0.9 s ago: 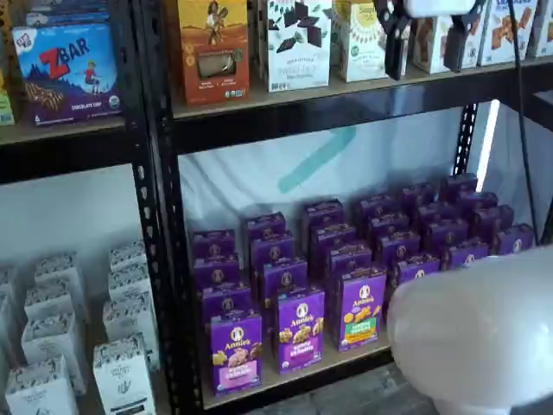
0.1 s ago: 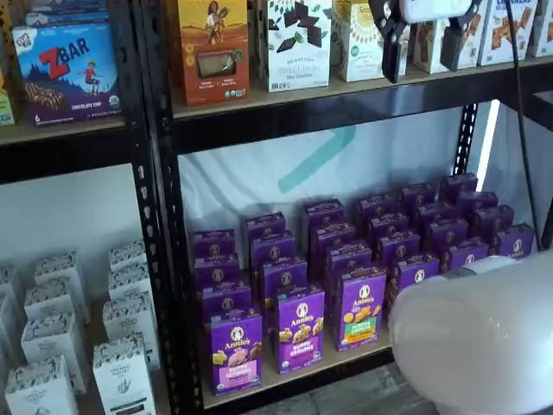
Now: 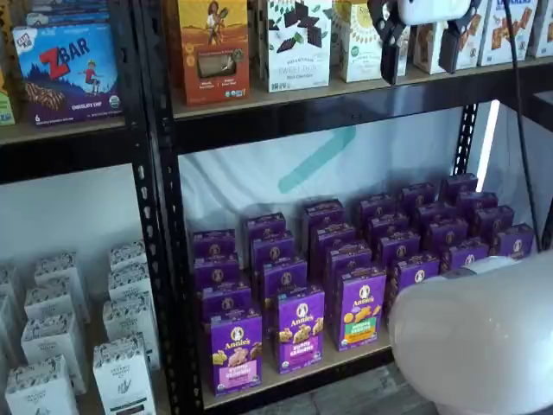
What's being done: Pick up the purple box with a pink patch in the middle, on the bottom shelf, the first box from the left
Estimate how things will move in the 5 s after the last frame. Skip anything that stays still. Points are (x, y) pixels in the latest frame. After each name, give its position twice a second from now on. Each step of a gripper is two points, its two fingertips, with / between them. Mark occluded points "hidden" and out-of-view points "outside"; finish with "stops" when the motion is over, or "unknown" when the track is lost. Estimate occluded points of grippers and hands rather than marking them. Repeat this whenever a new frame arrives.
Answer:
white two-finger robot gripper: (391, 85)/(449, 73) (377, 102)/(433, 92) (360, 133)/(415, 123) (345, 168)/(398, 158) (331, 204)/(382, 194) (319, 234)/(369, 224) (310, 254)/(358, 245) (302, 270)/(347, 260) (294, 279)/(337, 271) (286, 289)/(327, 281) (276, 300)/(317, 291)

